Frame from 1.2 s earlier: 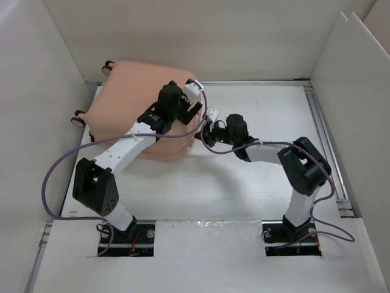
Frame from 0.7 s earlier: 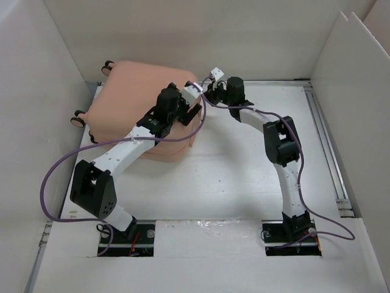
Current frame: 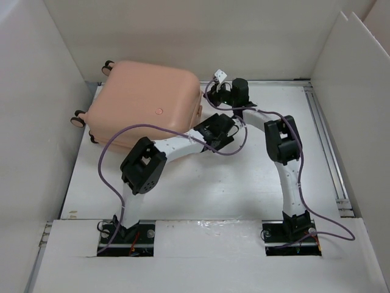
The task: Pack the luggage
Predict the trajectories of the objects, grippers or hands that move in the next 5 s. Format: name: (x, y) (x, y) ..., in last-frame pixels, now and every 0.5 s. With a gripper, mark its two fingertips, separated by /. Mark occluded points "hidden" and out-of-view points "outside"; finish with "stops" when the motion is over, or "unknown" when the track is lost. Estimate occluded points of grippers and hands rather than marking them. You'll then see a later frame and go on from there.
pink hard-shell suitcase: (144, 110) (146, 110) (146, 110) (147, 110) (147, 111) (149, 113) (146, 113) (145, 113) (147, 113) (149, 114) (172, 109)
left gripper: (216, 114)/(232, 139) (200, 129)/(213, 142) (200, 124)/(213, 141) (203, 117)/(214, 140) (184, 127)/(198, 145) (153, 150)/(172, 168) (146, 156)/(166, 175) (137, 149)/(155, 168) (117, 133)/(132, 152) (97, 118)/(108, 136) (104, 109)/(120, 128)
right gripper: (204, 96)/(204, 94) (206, 97)/(207, 95) (206, 97)/(207, 95) (207, 97)/(208, 95) (210, 104)/(210, 102) (210, 122)/(211, 119) (206, 119)/(207, 116) (204, 114)/(204, 111) (205, 113)/(206, 110) (207, 113)/(208, 109) (225, 120)/(226, 117)

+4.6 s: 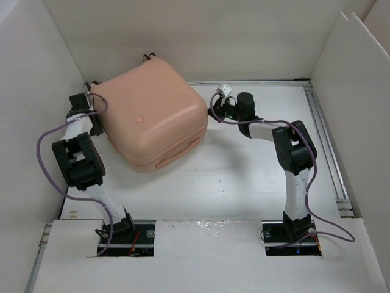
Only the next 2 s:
pink hard-shell suitcase: (149, 114) (182, 107) (206, 101) stops
left gripper: (91, 113)/(101, 132) (110, 108)/(128, 126) (111, 103)/(138, 116) (63, 96)/(98, 93) (44, 91)/(84, 80)
right gripper: (208, 112)/(208, 109) (233, 124)/(234, 121) (258, 129)/(261, 126) (287, 115)/(294, 115) (303, 109)/(313, 110)

